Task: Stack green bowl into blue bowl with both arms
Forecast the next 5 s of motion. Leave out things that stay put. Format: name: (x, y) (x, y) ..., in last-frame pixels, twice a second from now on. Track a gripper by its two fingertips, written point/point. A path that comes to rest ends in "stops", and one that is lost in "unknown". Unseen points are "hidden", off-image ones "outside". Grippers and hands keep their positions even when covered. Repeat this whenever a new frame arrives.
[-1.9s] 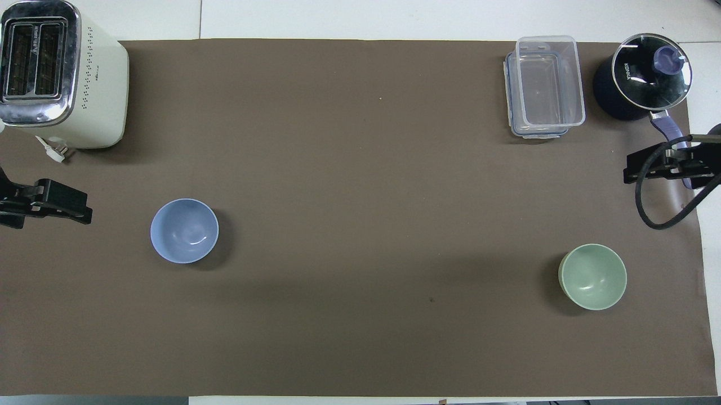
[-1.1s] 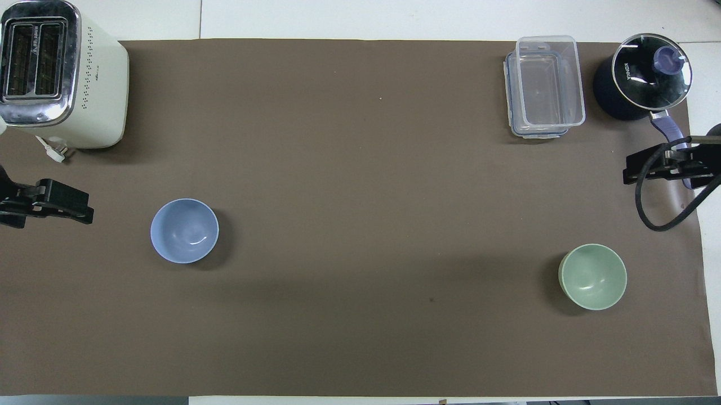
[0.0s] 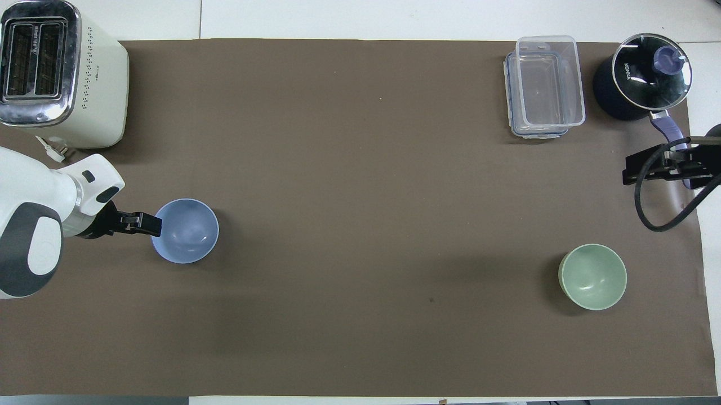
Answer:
blue bowl: (185, 231) (185, 231) (186, 231) (202, 236) (263, 220) (326, 233) (362, 252) stops
green bowl: (593, 277) (593, 277) (593, 277) (593, 277) (593, 277) (593, 277) (590, 278) (589, 260) (527, 235) (468, 237) (408, 243)
robot's left gripper: (157, 229)/(115, 228) (171, 232)/(132, 230) (171, 236)/(154, 234) (164, 233)/(162, 233) (186, 207)/(184, 207) (318, 242)/(316, 242) (333, 253)/(331, 254) (340, 249)/(327, 250) (256, 198)/(212, 209) (109, 201)/(58, 205) (88, 207)/(31, 210)
robot's right gripper: (692, 181)/(628, 177) (691, 181)/(627, 178) (668, 198)/(612, 195) (642, 231)/(595, 231) (640, 253)/(597, 257) (636, 266)/(596, 271) (621, 272)/(611, 274) (625, 260)/(623, 260) (564, 226)/(562, 226) (482, 234)/(480, 234) (419, 242)/(417, 242)

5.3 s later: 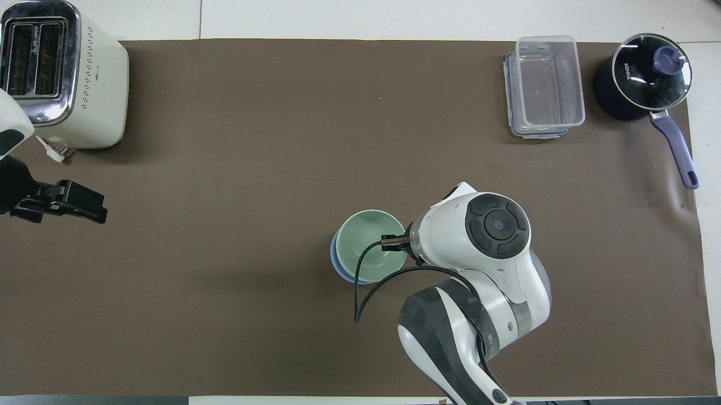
robot's left gripper: (99, 214)/(40, 215) (97, 207)/(38, 208) (96, 201)/(38, 202) stops
robot's right gripper: (405, 245)/(403, 245) (402, 245)/(400, 245) (397, 245)/(395, 244) (398, 247)/(396, 247) (397, 246)/(396, 246) (405, 247)/(387, 247) (431, 238)/(388, 235) (514, 215)/(467, 210) (607, 186)/(553, 180) (686, 176)/(624, 171) (701, 175)/(634, 170)

